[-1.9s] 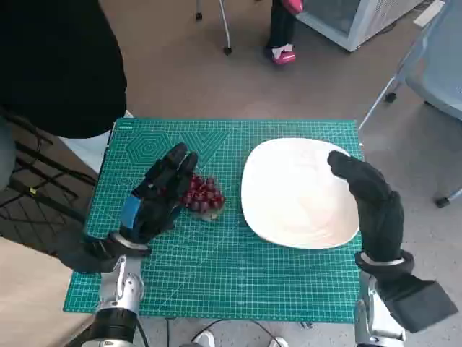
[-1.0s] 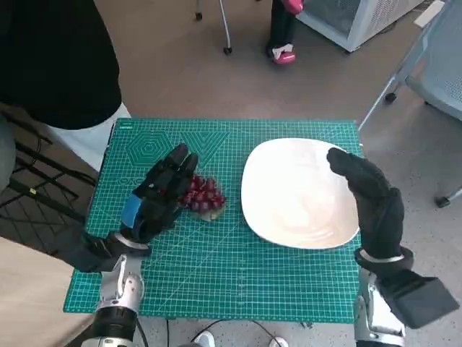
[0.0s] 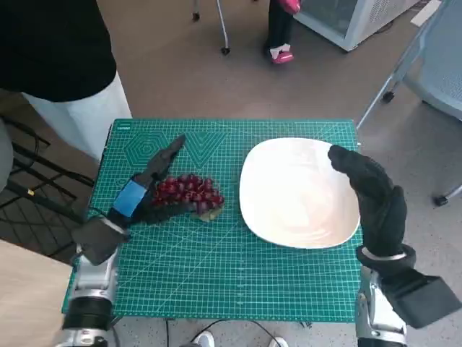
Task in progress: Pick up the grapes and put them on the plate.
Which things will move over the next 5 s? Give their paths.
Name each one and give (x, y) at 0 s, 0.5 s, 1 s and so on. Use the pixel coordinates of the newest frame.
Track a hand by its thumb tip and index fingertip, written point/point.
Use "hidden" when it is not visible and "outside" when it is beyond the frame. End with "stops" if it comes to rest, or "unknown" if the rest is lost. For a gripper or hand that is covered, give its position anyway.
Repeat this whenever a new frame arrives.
left robot hand: (195, 207)/(183, 136) (195, 205)/(195, 130) (196, 206)/(206, 142) (197, 206)/(212, 155) (198, 208)/(210, 162) (198, 212)/(209, 161) (198, 212)/(209, 164) (198, 208)/(211, 167) (199, 204)/(211, 170) stops

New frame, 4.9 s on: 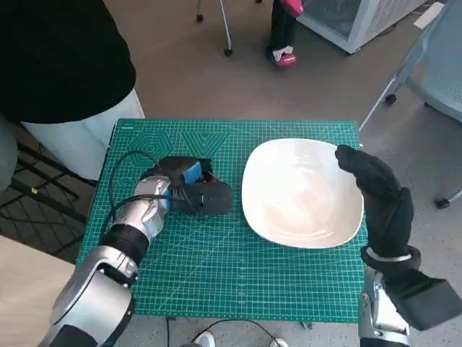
bunch of red grapes: (193, 191) (193, 191) (193, 190) (194, 187) (196, 174) (198, 163) (206, 161) (244, 161) (287, 166) (315, 174) (316, 182)
left robot hand: (199, 200)/(211, 173) (199, 200)/(211, 173) (199, 199)/(210, 172) (199, 197)/(211, 168) (202, 186)/(213, 153) (203, 179)/(216, 143) (211, 178)/(224, 141) (247, 180)/(264, 141) (288, 186)/(311, 147) (316, 192)/(343, 156) (320, 195)/(348, 159)
right robot hand: (406, 189)/(339, 148) (406, 189)/(339, 148) (404, 189)/(338, 148) (404, 188)/(337, 147) (404, 187)/(337, 146) (402, 187)/(336, 146) (403, 187)/(337, 146) (411, 189)/(344, 147) (432, 203)/(363, 154) (456, 221)/(384, 164) (461, 233)/(395, 171)

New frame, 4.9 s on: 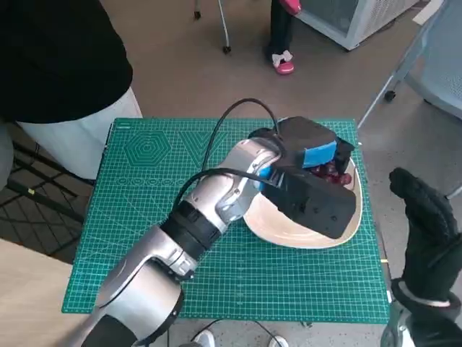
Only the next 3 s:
bunch of red grapes: (318, 177) (307, 200) (306, 205) stops
left robot hand: (320, 194)/(348, 159) (317, 198)/(350, 161) (294, 185)/(316, 137) (266, 168)/(274, 106) (238, 151)/(232, 76) (205, 163)/(194, 95) (195, 170)/(183, 105)
right robot hand: (461, 233)/(394, 171) (461, 234)/(397, 171) (453, 229)/(389, 169) (443, 224)/(380, 166) (432, 218)/(370, 163) (424, 207)/(359, 157) (416, 199)/(350, 153)

